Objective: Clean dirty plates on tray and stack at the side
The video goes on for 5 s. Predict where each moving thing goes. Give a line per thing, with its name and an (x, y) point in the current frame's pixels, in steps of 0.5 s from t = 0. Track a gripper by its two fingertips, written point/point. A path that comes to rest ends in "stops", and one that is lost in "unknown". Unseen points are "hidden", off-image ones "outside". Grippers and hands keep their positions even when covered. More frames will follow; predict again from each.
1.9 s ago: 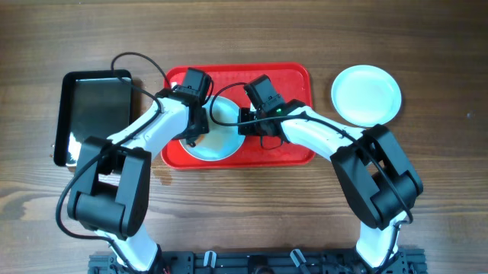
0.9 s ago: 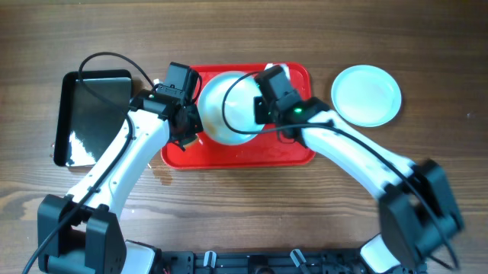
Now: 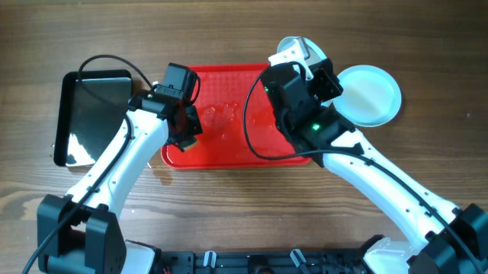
light blue plate: (305, 75) (310, 77) (310, 85) (302, 78) (358, 56) (369, 82) (368, 88) (367, 94) stops
green and orange sponge: (188, 139) (189, 140) (190, 140) (190, 140) (191, 140) (191, 140) (160, 129) (129, 119) (112, 117) (111, 110) (109, 109)
robot's left gripper: (184, 131)/(184, 131) (187, 132)/(187, 132) (187, 132)/(187, 132) (187, 131)/(188, 131) (187, 131)/(188, 131) (187, 132)/(187, 132) (187, 126)/(187, 126) (116, 114)/(116, 114) (89, 115)/(98, 106) (87, 121)/(102, 106) (85, 137)/(115, 107)
robot's right gripper: (329, 61)/(330, 61) (328, 61)/(329, 61) (321, 81)/(321, 81) (317, 86)/(318, 86) (396, 73)/(396, 73) (397, 98)/(400, 100) (368, 81)/(387, 103) (277, 105)/(302, 114) (224, 133)/(254, 133) (218, 138)/(251, 134) (279, 170)/(320, 155)

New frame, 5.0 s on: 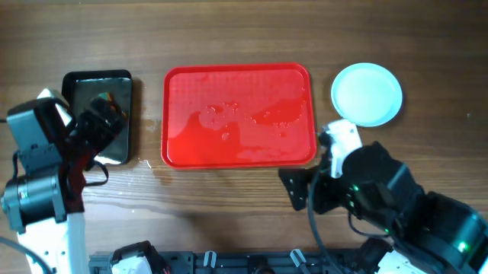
robot's left gripper: (85, 137)/(115, 107) (86, 139)/(116, 109) (88, 138)/(117, 108) (88, 138)/(118, 108) (88, 138)/(118, 108) (88, 138)/(118, 108) (88, 138)/(118, 108) (88, 138)/(118, 108) (101, 135)/(136, 113) (134, 144)/(168, 138) (133, 148)/(168, 145)
robot's right gripper: (279, 170)/(320, 155) (281, 172)/(323, 158) (295, 142)/(336, 137) (340, 137)/(375, 132) (342, 141)/(377, 139) (343, 142)/(384, 137) stops

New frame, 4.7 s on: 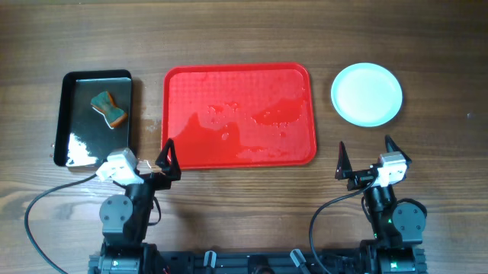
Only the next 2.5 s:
robot's left gripper: (134, 146)/(168, 142) (134, 147)/(169, 146) (138, 146)/(176, 148) (133, 146)/(171, 147) stops

